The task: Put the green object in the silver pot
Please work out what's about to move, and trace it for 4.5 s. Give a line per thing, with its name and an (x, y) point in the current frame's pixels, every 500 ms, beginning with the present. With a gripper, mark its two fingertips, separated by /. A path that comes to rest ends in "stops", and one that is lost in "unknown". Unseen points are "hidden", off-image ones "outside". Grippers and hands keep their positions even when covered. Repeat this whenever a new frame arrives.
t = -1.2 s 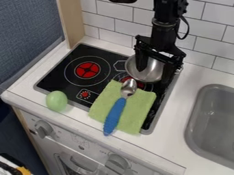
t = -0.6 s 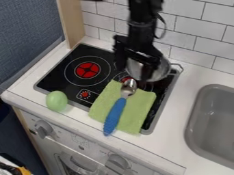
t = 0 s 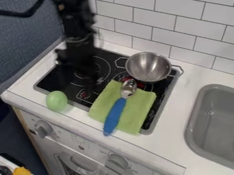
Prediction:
green ball: (57, 101) (57, 101) (59, 100) (65, 97) (87, 81) (108, 66) (128, 57) (145, 59) (153, 64) (146, 73)
black robot gripper: (65, 85)/(90, 94) (42, 92)/(66, 101) (44, 96)/(67, 106) (51, 94)/(73, 106) (74, 79)/(95, 89) (97, 64)/(117, 73) (119, 55)/(138, 63) (135, 56)/(154, 65) (141, 57)/(161, 68) (137, 59)/(159, 69)

